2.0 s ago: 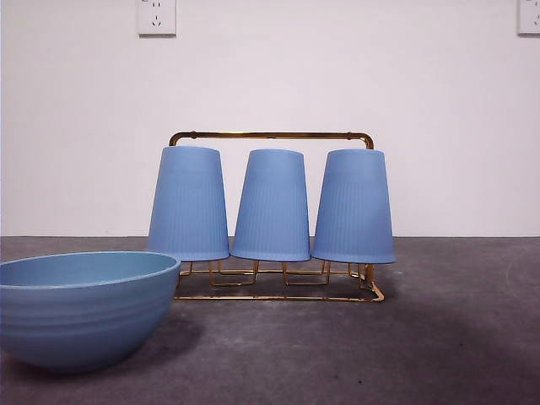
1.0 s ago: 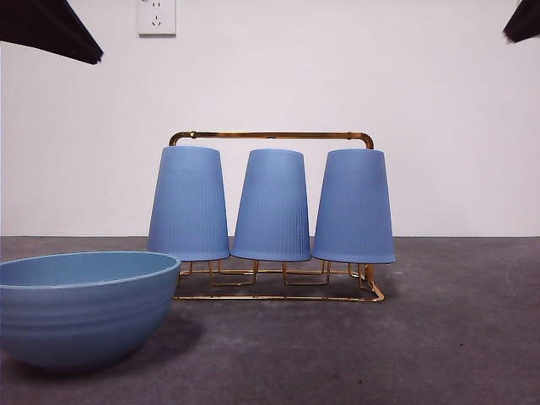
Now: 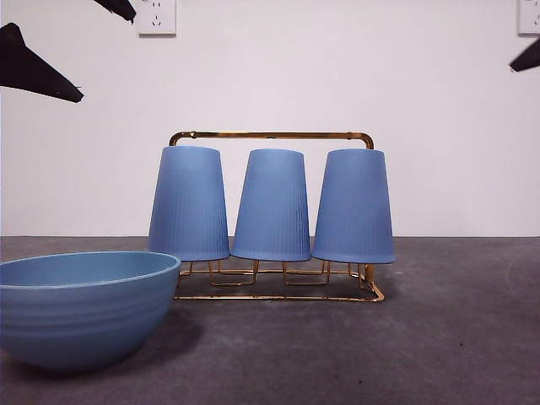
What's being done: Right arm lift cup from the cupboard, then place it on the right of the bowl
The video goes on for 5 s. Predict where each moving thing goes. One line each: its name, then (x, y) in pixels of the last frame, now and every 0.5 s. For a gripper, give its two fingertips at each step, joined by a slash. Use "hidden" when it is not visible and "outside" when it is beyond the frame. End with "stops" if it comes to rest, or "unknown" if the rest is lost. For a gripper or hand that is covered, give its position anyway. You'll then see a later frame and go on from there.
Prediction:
blue ribbed cup: (354, 208) (354, 208) (354, 208) (354, 208) (355, 208) (362, 126) (382, 92) (346, 121) (280, 143) (229, 135) (224, 135)
left black gripper: (134, 17)/(81, 99) (137, 15)/(84, 97) (138, 14)/(85, 97) (144, 10)/(93, 95) (147, 8)/(95, 94) (159, 29)/(108, 116) (192, 75)/(138, 156) (228, 30)/(202, 159) (242, 37)/(222, 170) (231, 79)/(222, 135) (238, 83)/(231, 125)
right black gripper: (472, 0)/(511, 68) (375, 43)/(445, 93) (328, 121)/(406, 136) (323, 167)/(392, 171) (330, 179)/(384, 177) (341, 94)/(398, 97) (370, 48)/(431, 66) (358, 56)/(407, 121) (305, 85)/(337, 165) (257, 86)/(287, 173) (253, 52)/(296, 188)

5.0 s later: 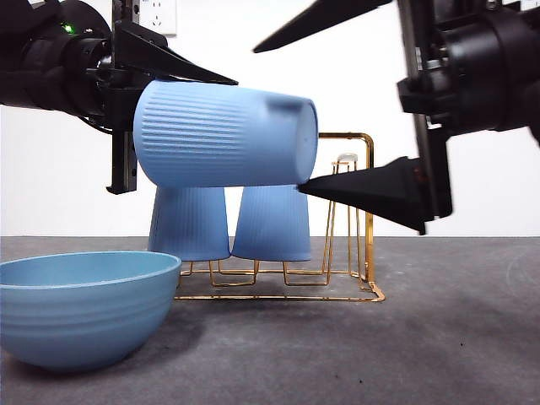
blue ribbed cup: (224, 135) (249, 140) (236, 188) (263, 228) (256, 269) stops
left black gripper: (239, 84)/(231, 125) (269, 94)/(251, 132) (277, 165)/(248, 181) (305, 224)/(276, 218) (308, 246)/(271, 236) (337, 137)/(241, 146) (152, 26)/(76, 54) outside outside outside outside
right black gripper: (253, 51)/(297, 188) (357, 62)/(414, 182) outside outside outside outside outside outside outside outside outside

